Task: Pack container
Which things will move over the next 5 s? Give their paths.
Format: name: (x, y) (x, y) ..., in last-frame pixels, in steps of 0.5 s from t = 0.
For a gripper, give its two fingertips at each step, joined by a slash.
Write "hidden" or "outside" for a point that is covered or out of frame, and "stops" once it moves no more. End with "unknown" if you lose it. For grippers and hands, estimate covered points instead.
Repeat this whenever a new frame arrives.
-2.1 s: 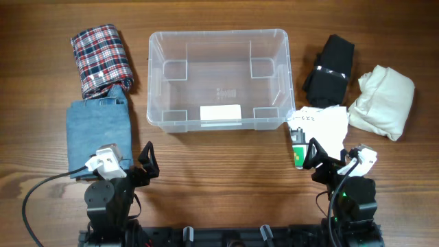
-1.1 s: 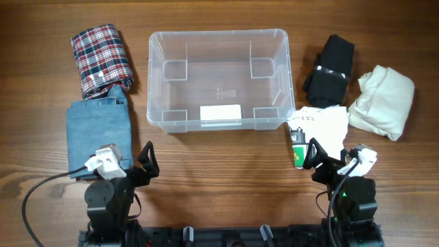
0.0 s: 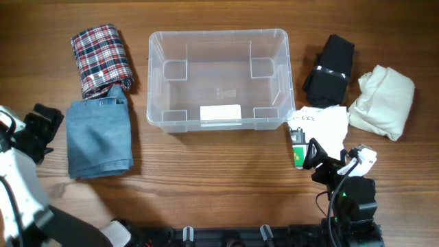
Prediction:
folded blue jeans: (99, 136) (101, 135) (90, 128) (126, 68) (198, 68) (199, 81) (192, 84) stops
folded plaid cloth: (102, 61) (102, 61) (102, 61) (102, 61) (102, 61) (102, 61) (102, 61) (102, 61) (102, 61) (102, 61) (137, 54)
left gripper: (60, 114)/(52, 148) (79, 122)/(73, 137) (75, 113)/(70, 120) (108, 55)/(103, 63) (188, 53)/(184, 61) (199, 66)/(193, 80) (200, 62)/(190, 84) (204, 77)/(193, 93) (91, 45)/(75, 71) (82, 64)/(66, 91) (122, 57)/(110, 78)

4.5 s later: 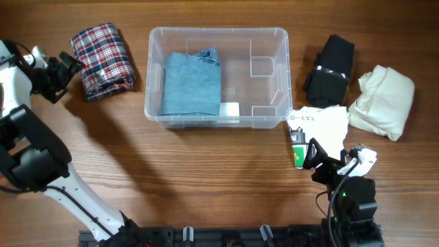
folded plaid cloth: (102, 61) (137, 54) (171, 48) (206, 41) (224, 59) (242, 76) (248, 86) stops
left gripper: (82, 64)/(66, 91) (122, 57)/(110, 78) (163, 49)/(155, 65) (204, 41)/(199, 51) (224, 58)/(218, 67) (244, 75)/(238, 82) (250, 80)/(237, 94) (254, 96)/(246, 104) (228, 47)/(203, 71) (147, 61)/(128, 101) (82, 73)/(69, 125)
right gripper: (313, 139)/(344, 150) (313, 139)/(344, 150) (313, 139)/(344, 150) (313, 139)/(344, 150) (313, 139)/(344, 150) (313, 139)/(344, 150) (313, 139)/(344, 150) (313, 139)/(344, 150) (316, 131)/(343, 143) (320, 110)/(342, 132) (333, 93)/(351, 124)

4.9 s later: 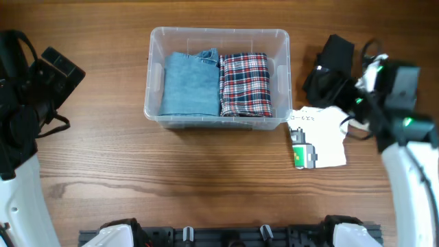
folded cream cloth: (383, 102) (383, 102) (380, 99) (379, 43) (229, 44) (187, 72) (189, 75) stops
black taped garment: (330, 72) (330, 72) (330, 72) (330, 72) (330, 72) (330, 72) (330, 72) (330, 72) (330, 72) (328, 70) (324, 66)
right gripper: (322, 93)/(341, 123) (376, 97)/(393, 127) (391, 102)/(403, 125) (386, 57)/(390, 74) (246, 52)/(252, 64) (198, 75)/(206, 83) (194, 80)/(205, 93) (242, 68)/(251, 83) (324, 45)/(329, 60) (339, 66)/(343, 80) (338, 69)/(341, 85)

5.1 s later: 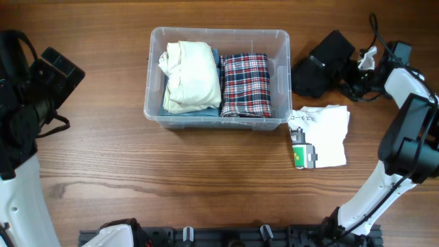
black taped garment: (323, 64) (322, 66) (296, 40) (248, 80) stops
white printed t-shirt: (319, 137) (319, 137) (319, 137) (319, 137) (319, 137) (319, 137) (317, 136) (315, 135) (313, 134) (276, 108) (239, 81)
right gripper: (338, 69)/(341, 85) (334, 71)/(338, 80) (309, 47)/(313, 56) (259, 74)/(261, 84) (252, 71)/(254, 86) (246, 69)/(248, 89) (270, 94)/(275, 110) (294, 118)/(301, 131) (318, 143)/(327, 152) (281, 116)/(291, 126) (245, 89)/(254, 99)

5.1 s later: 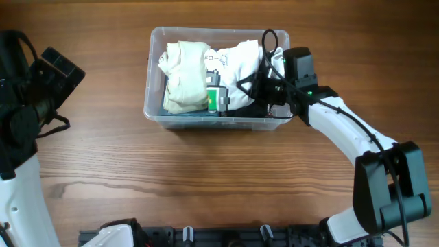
left gripper: (82, 73)/(69, 125) (82, 73)/(69, 125) (82, 73)/(69, 125) (82, 73)/(69, 125) (82, 73)/(69, 125) (82, 73)/(69, 125) (82, 73)/(69, 125) (82, 81)/(69, 136) (91, 118)/(77, 171) (135, 139)/(95, 142) (149, 144)/(113, 146)
right gripper: (237, 84)/(247, 94) (234, 84)/(244, 95) (230, 84)/(242, 95) (263, 92)/(292, 102) (320, 127)/(373, 116) (318, 139)/(357, 141) (306, 147)/(340, 149) stops

